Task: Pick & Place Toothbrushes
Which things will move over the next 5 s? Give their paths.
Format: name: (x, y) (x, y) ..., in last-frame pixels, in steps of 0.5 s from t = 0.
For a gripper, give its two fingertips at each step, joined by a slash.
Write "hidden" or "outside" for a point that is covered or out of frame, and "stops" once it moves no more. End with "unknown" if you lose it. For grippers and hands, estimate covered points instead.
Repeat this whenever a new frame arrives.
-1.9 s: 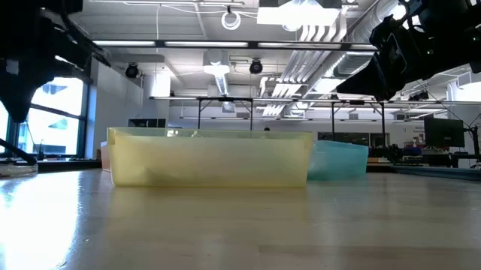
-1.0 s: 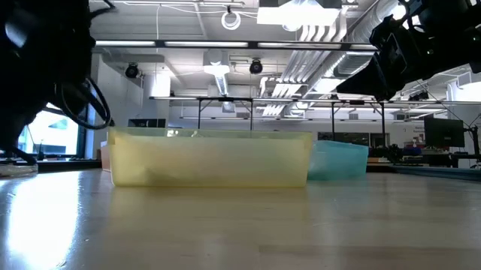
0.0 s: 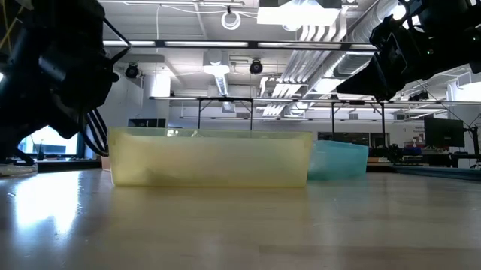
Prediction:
yellow translucent bin: (210, 157) (222, 158) (232, 158) stops
packaged toothbrush: (14, 170) (14, 171) (14, 171) (14, 171) (14, 171) (40, 176) (47, 177) stops
robot's left gripper: outside outside (75, 151)/(75, 151) (16, 142)/(16, 142) outside (43, 164)/(43, 164) (54, 136)/(54, 136) (64, 116)/(64, 116) (49, 133)/(57, 130) (36, 160)/(47, 161) (37, 178)/(48, 181)
robot's right gripper: (338, 89)/(338, 89) (338, 89)/(338, 89) (338, 90)/(338, 91) (332, 99)/(332, 100) stops

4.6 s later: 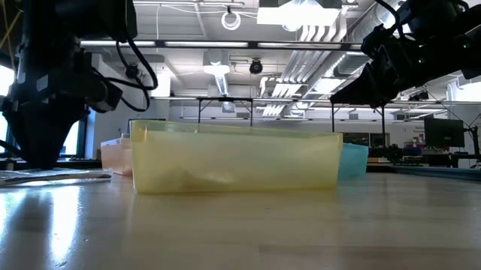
packaged toothbrush: (47, 177) (48, 176) (49, 176) (42, 161) (49, 121) (74, 89) (107, 87) (141, 86) (150, 102) (154, 121) hidden
robot's left gripper: (38, 164)/(48, 164) (35, 180)/(46, 183) (37, 181)/(40, 182) (25, 166)/(25, 166) (36, 120)/(36, 120) (105, 70)/(106, 70) (131, 62)/(131, 61) (152, 77)/(152, 77) (156, 95)/(156, 95) (161, 115)/(162, 115) (156, 132)/(157, 132)

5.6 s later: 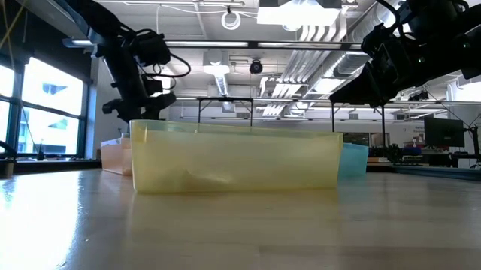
yellow translucent bin: (234, 158) (234, 158) (234, 158) (234, 158) (234, 158) (234, 158) (234, 158) (231, 158) (224, 158) (217, 158) (216, 158)
robot's left gripper: (146, 131)/(156, 131) (137, 139)/(142, 140) (143, 113)/(143, 113) (157, 79)/(157, 79) (146, 97)/(146, 97) (159, 80)/(159, 80) (154, 142)/(154, 142) (151, 156)/(151, 156) (139, 162)/(139, 162) (133, 161)/(133, 161) (128, 159)/(128, 159)

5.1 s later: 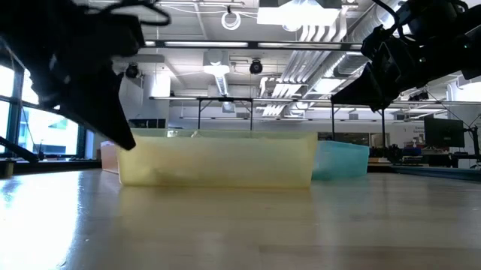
robot's left gripper: (133, 146)/(133, 146) (164, 59)/(164, 59) (189, 70)/(189, 70) (228, 90)/(228, 90) (255, 99)/(255, 99) (250, 103)/(250, 103) (247, 106)/(247, 106) (247, 105)/(247, 105) (243, 104)/(243, 104) (222, 92)/(222, 92) (182, 64)/(182, 64)
robot's right gripper: (332, 100)/(332, 100) (332, 100)/(332, 100) (332, 99)/(331, 99) (332, 100)/(332, 101) (333, 103)/(333, 103) (334, 107)/(334, 107) (334, 107)/(334, 107) (334, 106)/(334, 107) (334, 106)/(334, 106) (326, 74)/(326, 74) (334, 56)/(334, 56)

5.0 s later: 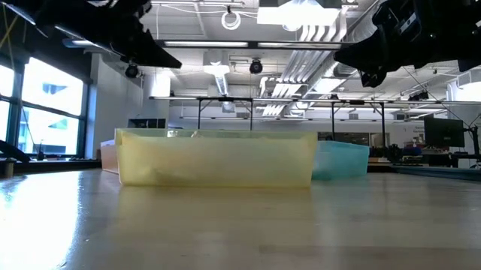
robot's left gripper: (182, 64)/(182, 64) (154, 48)/(154, 48) (137, 53)/(137, 53) (123, 54)/(123, 54) (121, 59)/(121, 59) (123, 66)/(123, 66) (123, 68)/(123, 68) (115, 72)/(115, 72) stops
robot's right gripper: (334, 56)/(334, 56) (354, 49)/(354, 49) (366, 45)/(366, 46) (378, 50)/(377, 50) (383, 47)/(382, 47) (383, 47)/(382, 47) (383, 45)/(382, 45) (383, 45)/(383, 45) (381, 50)/(381, 50) (381, 50)/(381, 50) (369, 75)/(369, 75)

